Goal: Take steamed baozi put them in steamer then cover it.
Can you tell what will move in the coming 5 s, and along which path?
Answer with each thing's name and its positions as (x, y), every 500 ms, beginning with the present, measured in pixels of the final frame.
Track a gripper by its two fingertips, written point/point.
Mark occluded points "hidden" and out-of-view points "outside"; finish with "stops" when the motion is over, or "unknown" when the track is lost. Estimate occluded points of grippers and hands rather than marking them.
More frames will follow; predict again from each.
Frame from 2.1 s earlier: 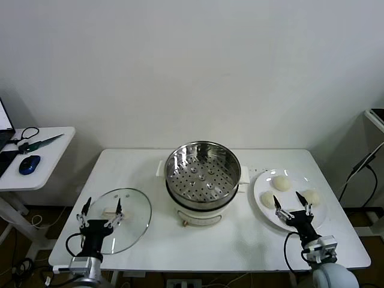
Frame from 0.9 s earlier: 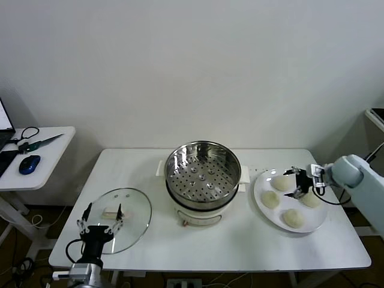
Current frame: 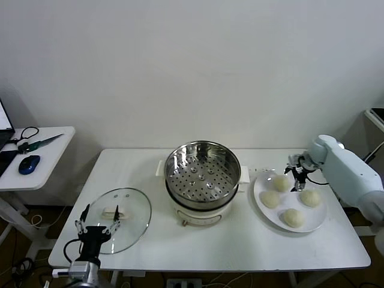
white baozi: (281, 183) (280, 183) (279, 182) (270, 167) (248, 135) (209, 139) (200, 157) (200, 163) stops
robot's left gripper: (88, 205)/(116, 206) (89, 207)/(116, 208) (89, 208)/(116, 209) (87, 210)/(115, 211) (87, 211)/(115, 212) (86, 210)/(114, 212) (85, 214)/(113, 215) stops
robot's right gripper: (283, 173)/(289, 191) (280, 175)/(285, 192) (280, 174)/(285, 189) (269, 152)/(277, 167) (227, 126)/(242, 137) (195, 141)/(213, 144) (191, 158)/(209, 159) (191, 162)/(211, 163) (196, 150)/(218, 153) (234, 137)/(247, 155) (268, 168)/(274, 187)

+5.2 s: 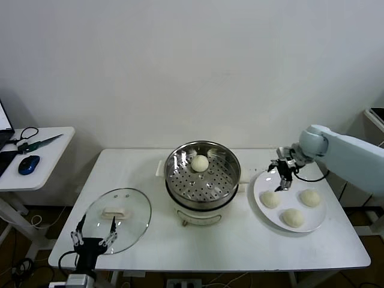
white baozi: (270, 199) (270, 199) (269, 198) (269, 195) (263, 158) (220, 136) (198, 159) (185, 176) (185, 180) stops
robot's left gripper: (84, 216)/(113, 217) (85, 220)/(113, 221) (87, 223)/(115, 224) (88, 224)/(116, 225) (94, 222)/(121, 224) (98, 220)/(125, 223) stops
robot's right gripper: (272, 177)/(277, 197) (272, 188)/(276, 208) (269, 190)/(273, 207) (271, 183)/(274, 199) (257, 140)/(259, 156) (211, 132)/(213, 148) (187, 158)/(190, 174) (185, 169)/(188, 187) (189, 163)/(193, 183) (229, 152)/(235, 173) (278, 177)/(286, 198)

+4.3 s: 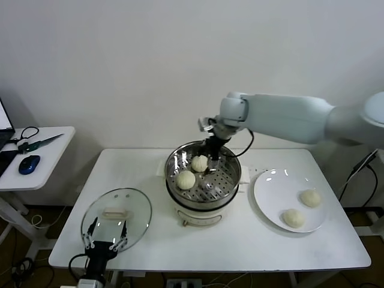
white baozi: (293, 218) (293, 218) (293, 218) (293, 218) (292, 218) (290, 214) (283, 191) (254, 158) (226, 163) (205, 190) (205, 193)
robot's left gripper: (96, 218)/(124, 221) (95, 218)/(123, 221) (95, 222)/(123, 225) (94, 226)/(121, 229) (95, 226)/(122, 229) (95, 226)/(122, 229) (96, 224)/(123, 228) (97, 224)/(124, 227) (96, 224)/(123, 227) (94, 227)/(121, 229) (95, 227)/(122, 230)
robot's right gripper: (209, 152)/(215, 172) (263, 165)/(270, 186) (288, 193)/(297, 214) (290, 205)/(299, 226) (290, 207)/(299, 227) (288, 207)/(296, 224) (278, 179)/(290, 194) (241, 143)/(259, 151) (201, 165)/(221, 167) (196, 190)/(216, 189) (194, 191)/(218, 189)

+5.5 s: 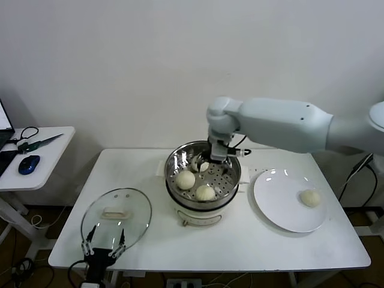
white baozi: (310, 198) (310, 198) (310, 198) (310, 198) (310, 197) (307, 193) (297, 180) (262, 148) (226, 146) (218, 165) (219, 174)
robot's left gripper: (95, 226)/(122, 229) (93, 225)/(120, 229) (94, 227)/(121, 230) (94, 228)/(121, 232) (95, 228)/(122, 232) (95, 229)/(122, 233) (97, 229)/(124, 233) (100, 227)/(127, 231) stops
robot's right gripper: (202, 162)/(225, 170) (250, 144)/(260, 164) (289, 170)/(295, 189) (302, 184)/(309, 203) (308, 188)/(314, 207) (309, 189)/(314, 206) (295, 171)/(299, 187) (257, 133)/(259, 149) (223, 141)/(226, 157) (219, 160)/(223, 176) (220, 165)/(225, 183)

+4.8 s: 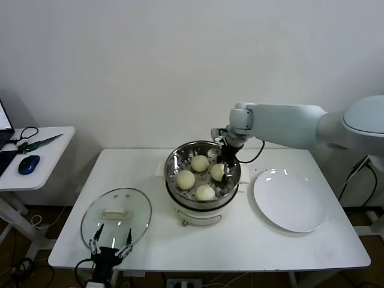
glass lid with white handle: (116, 221) (116, 221) (116, 221) (116, 221) (116, 221) (116, 221) (116, 221) (116, 221) (116, 221) (116, 219) (107, 207)
robot's left gripper: (103, 225)/(129, 229) (103, 225)/(129, 229) (100, 224)/(127, 228) (96, 216)/(123, 220) (89, 203)/(115, 211) (99, 199)/(112, 214) (109, 202)/(113, 218) (110, 198)/(112, 213) (112, 190)/(114, 204) (114, 196)/(115, 202) (109, 196)/(110, 197)
robot's right gripper: (219, 164)/(224, 181) (221, 162)/(226, 181) (219, 139)/(221, 159) (229, 119)/(220, 138) (255, 124)/(238, 136) (289, 147)/(269, 154) (306, 169)/(285, 173) (306, 177)/(285, 182) (301, 183)/(281, 188) stops

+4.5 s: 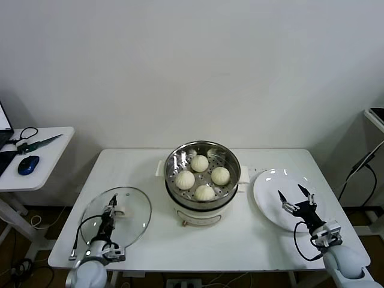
glass lid with white handle: (116, 219) (107, 207) (99, 195) (110, 184) (150, 174) (179, 168) (189, 169) (200, 170) stops
robot's left gripper: (114, 196)/(115, 202) (109, 196)/(110, 197) (93, 182)/(94, 184) (102, 154)/(103, 156) (147, 145)/(148, 147) (186, 142)/(186, 144) (198, 144)/(198, 146) (198, 146)/(199, 148) stops
robot's right gripper: (298, 185)/(278, 191) (299, 184)/(279, 190) (298, 181)/(278, 188) (295, 178)/(275, 185) (296, 177)/(276, 183) (296, 178)/(277, 185) stops

